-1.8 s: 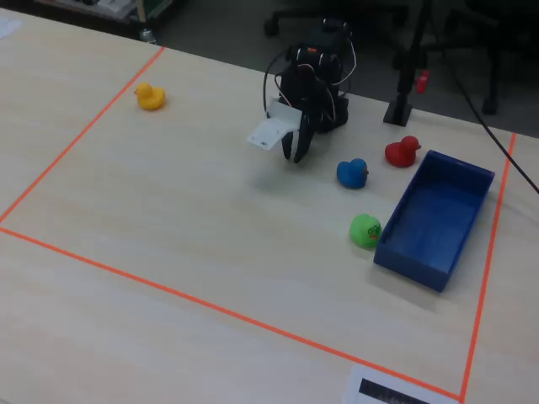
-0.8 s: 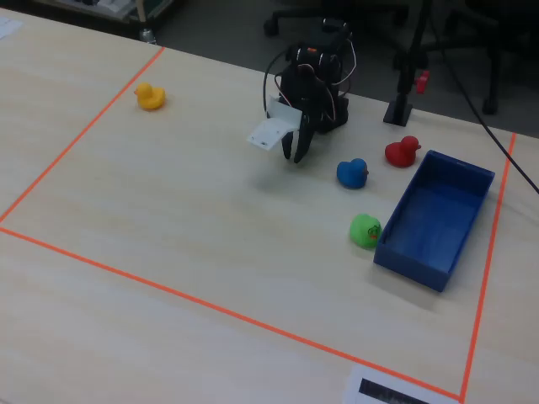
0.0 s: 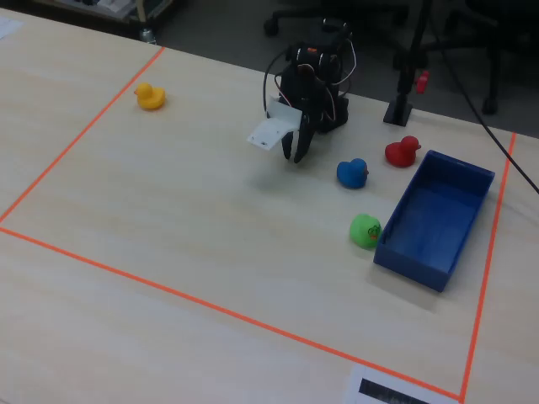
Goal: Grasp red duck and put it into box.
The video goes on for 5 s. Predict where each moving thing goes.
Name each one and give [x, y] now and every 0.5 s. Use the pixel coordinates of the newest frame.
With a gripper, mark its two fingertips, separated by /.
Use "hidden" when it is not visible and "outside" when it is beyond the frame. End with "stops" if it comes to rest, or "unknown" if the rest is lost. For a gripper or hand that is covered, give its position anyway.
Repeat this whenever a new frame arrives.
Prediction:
gripper: [290, 161]/[293, 163] [290, 161]/[293, 163] [289, 160]/[290, 161] [283, 131]/[285, 132] [298, 120]/[319, 128] [367, 133]/[398, 134] [402, 117]/[433, 110] [394, 136]/[424, 128] [398, 131]/[426, 120] [410, 141]/[438, 128] [400, 152]/[429, 141]

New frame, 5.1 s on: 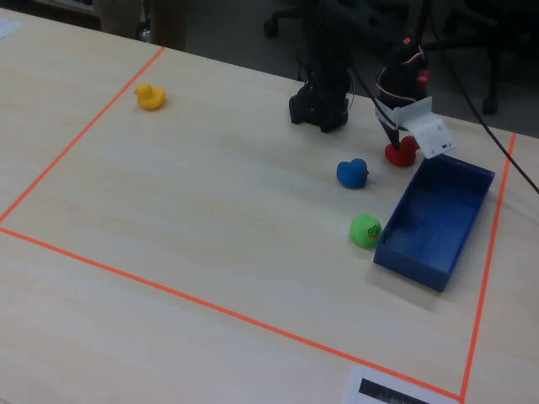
red rubber duck: [403, 152] [403, 152] [403, 152] [396, 154] [416, 141] [445, 175] [435, 224] [429, 241] stops
gripper: [400, 152]/[429, 141] [392, 155]/[420, 145] [392, 153]/[421, 144] [395, 155]/[401, 153] [415, 142]/[422, 140] [453, 175]/[460, 173] [436, 222]/[448, 221] [409, 205]/[410, 205] [293, 175]/[294, 175] [288, 173]/[288, 173] [298, 162]/[298, 162]

